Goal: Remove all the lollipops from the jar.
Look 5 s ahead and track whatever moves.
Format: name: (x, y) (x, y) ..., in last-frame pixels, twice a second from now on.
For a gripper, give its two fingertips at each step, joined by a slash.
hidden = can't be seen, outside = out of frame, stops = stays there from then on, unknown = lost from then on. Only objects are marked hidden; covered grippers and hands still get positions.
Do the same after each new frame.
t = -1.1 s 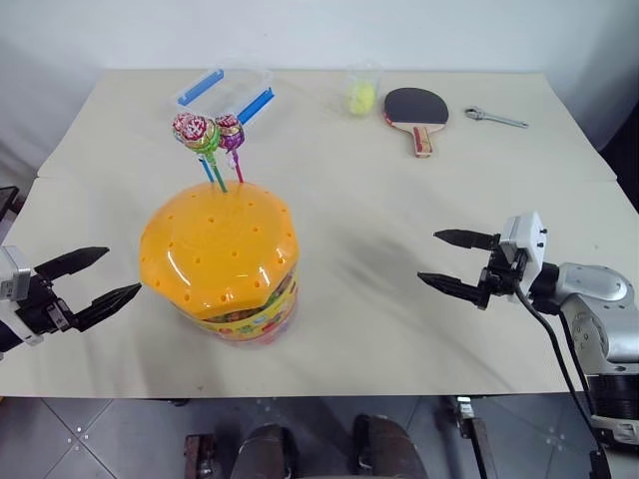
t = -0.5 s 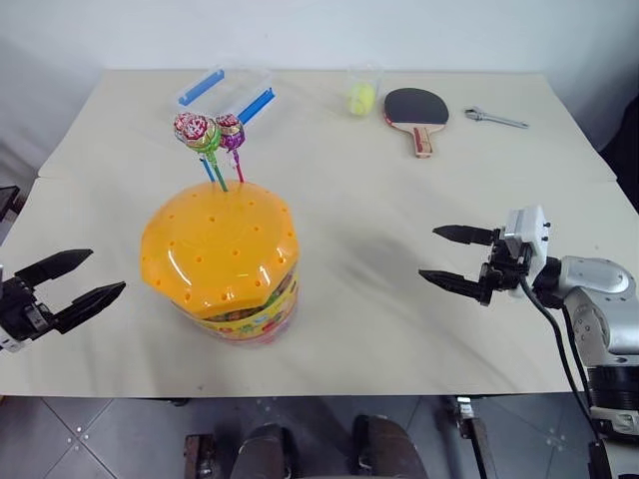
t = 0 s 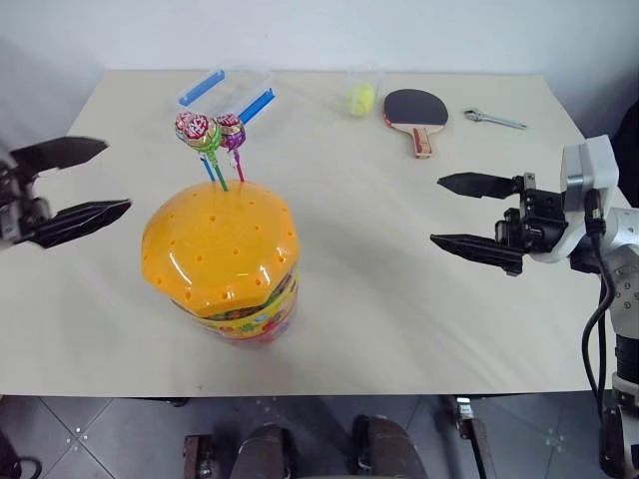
blue lollipop: (197, 146) (199, 145) (201, 133) (138, 110) (69, 168) (75, 279) (90, 281) (80, 287) (73, 292) stops
purple lollipop: (232, 142) (233, 141) (237, 137) (238, 135) (238, 136) (240, 137) (232, 137) (219, 139) (209, 141) (208, 137) (245, 88)
green lollipop: (208, 146) (208, 144) (213, 138) (211, 136) (208, 135) (209, 133) (200, 135) (186, 138) (177, 141) (174, 142) (183, 139)
left gripper: (109, 145)/(132, 203) (192, 119)/(203, 172) (212, 122)/(218, 150) (151, 111)/(153, 120) (83, 170)/(85, 175) (81, 272)/(83, 279) (84, 216)/(106, 226) (69, 162)/(94, 207) (66, 183)/(80, 251) (66, 201)/(83, 270) (63, 199)/(81, 270)
right gripper: (437, 182)/(429, 237) (433, 171)/(424, 232) (441, 165)/(428, 228) (440, 165)/(431, 230) (424, 175)/(425, 241) (408, 180)/(414, 245) (399, 141)/(399, 206) (330, 120)/(326, 183) (254, 127)/(246, 180) (218, 132)/(210, 164) (244, 91)/(238, 105)

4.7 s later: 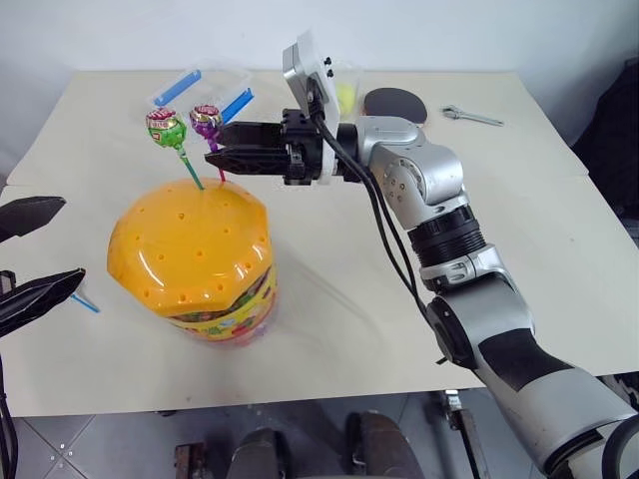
blue lollipop: (71, 294) (73, 292) (74, 291) (78, 289) (81, 286) (80, 288) (69, 294) (69, 294) (71, 293) (75, 291) (81, 287)
purple lollipop: (210, 135) (269, 56) (378, 136) (441, 216) (443, 213) (435, 204) (425, 203) (425, 203) (427, 202) (431, 202) (437, 203)
green lollipop: (174, 142) (189, 137) (192, 136) (192, 135) (195, 133) (192, 134) (181, 138) (169, 64) (355, 158) (491, 231) (452, 220)
left gripper: (66, 201)/(86, 270) (62, 198)/(77, 270) (51, 209)/(59, 276) (56, 214)/(61, 277) (65, 205)/(70, 267) (66, 202)/(73, 262) (62, 223)/(74, 287) (66, 214)/(78, 278) (70, 216)/(78, 278) (75, 219)/(79, 278) (74, 225)/(82, 277)
right gripper: (212, 137)/(205, 157) (266, 60)/(260, 71) (376, 140)/(371, 146) (446, 227)/(434, 238) (396, 185)/(386, 222) (261, 149)/(272, 215) (160, 152)/(160, 202) (135, 69)/(135, 79) (335, 159)/(332, 166) (498, 232)/(487, 240) (506, 224)/(477, 242)

